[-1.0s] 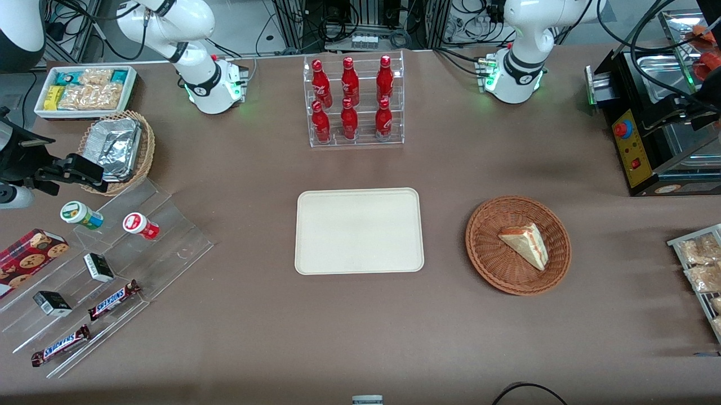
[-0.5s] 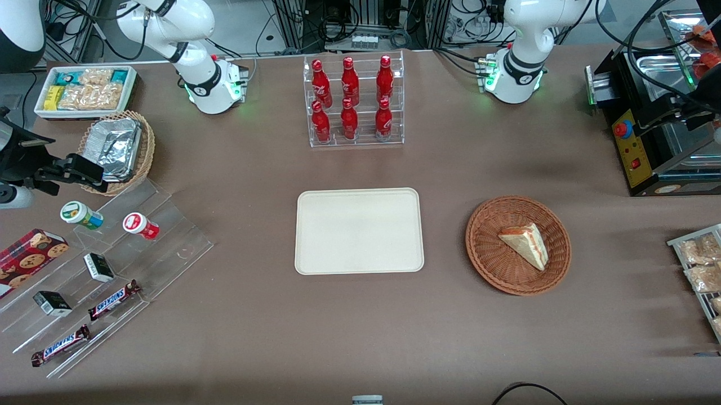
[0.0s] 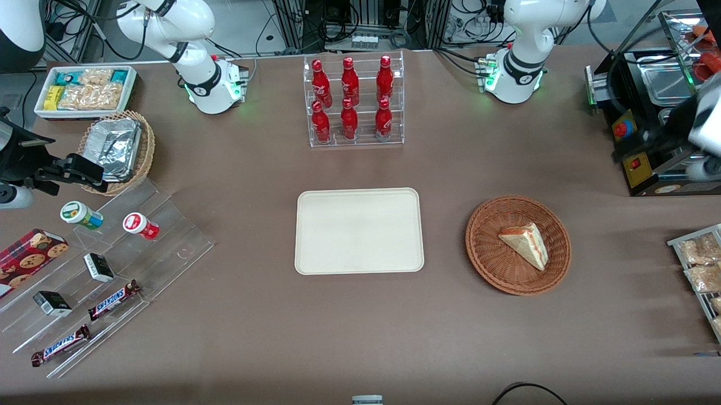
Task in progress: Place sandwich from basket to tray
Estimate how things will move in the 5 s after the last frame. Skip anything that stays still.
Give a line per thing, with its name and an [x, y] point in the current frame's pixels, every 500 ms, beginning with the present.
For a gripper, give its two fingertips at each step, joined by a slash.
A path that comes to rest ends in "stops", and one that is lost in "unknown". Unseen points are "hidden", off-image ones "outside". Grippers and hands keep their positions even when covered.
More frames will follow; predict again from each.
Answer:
triangular sandwich: [526, 244] [526, 244] [526, 244] [527, 245] [528, 245] [526, 221] [441, 212] [375, 231] [369, 232] [363, 233] [357, 234]
gripper: [617, 157]/[661, 148] [568, 222]/[593, 198] [536, 244]/[556, 220] [525, 247]/[544, 224] [528, 244]/[534, 236] [527, 213]/[530, 210] [432, 191]/[437, 190] [372, 211]/[377, 211] [358, 224]/[363, 223] [352, 225]/[361, 224] [342, 220]/[373, 217]

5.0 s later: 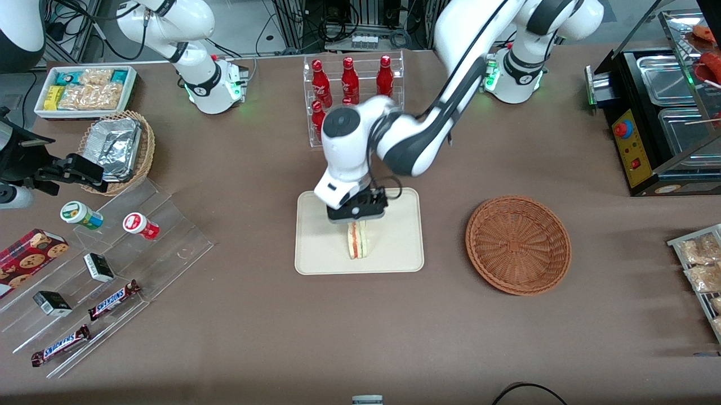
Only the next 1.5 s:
gripper: [343, 218]/[375, 214] [401, 194]/[439, 180] [511, 190]/[551, 172] [587, 173]/[631, 163]

